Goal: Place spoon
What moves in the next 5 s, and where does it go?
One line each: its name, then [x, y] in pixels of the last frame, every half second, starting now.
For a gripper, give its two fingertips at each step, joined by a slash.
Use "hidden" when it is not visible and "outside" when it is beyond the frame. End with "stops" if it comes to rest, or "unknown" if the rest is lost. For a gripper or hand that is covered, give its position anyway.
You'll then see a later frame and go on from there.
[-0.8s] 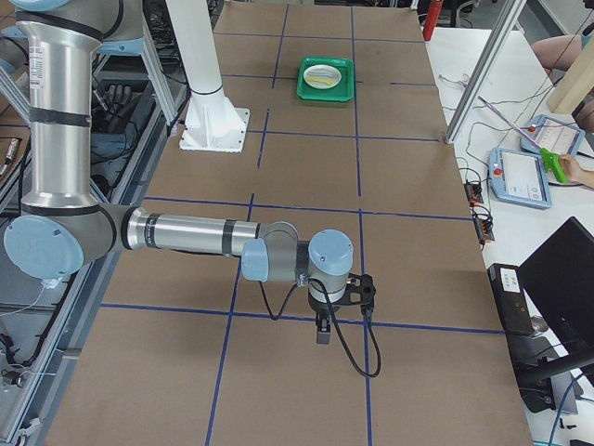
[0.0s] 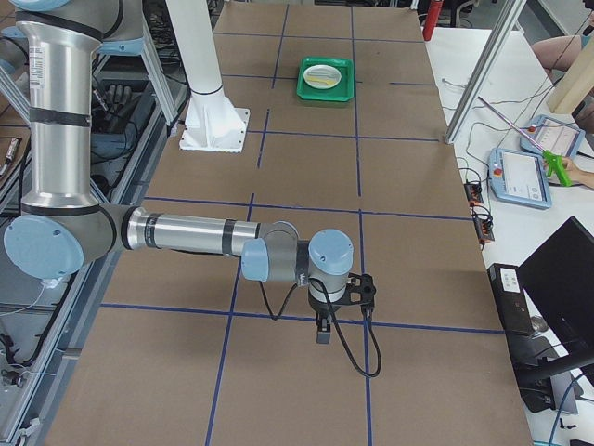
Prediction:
right gripper: outside outside outside [332, 44]/[332, 41] [327, 67]/[327, 64] [324, 76]/[324, 73] [322, 80]/[322, 77] [320, 82]/[320, 80] [321, 82]/[321, 80] [323, 87]/[323, 84] [325, 90]/[325, 87]

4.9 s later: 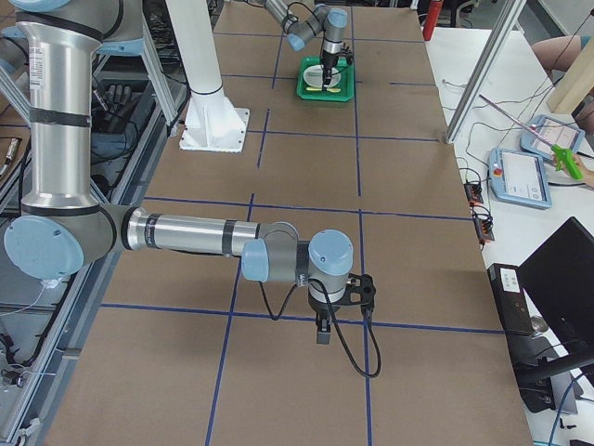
right gripper: [324, 91]/[324, 88] [332, 84]/[332, 81] [341, 76]/[341, 74] [345, 72]/[345, 70] outside outside outside outside outside outside outside

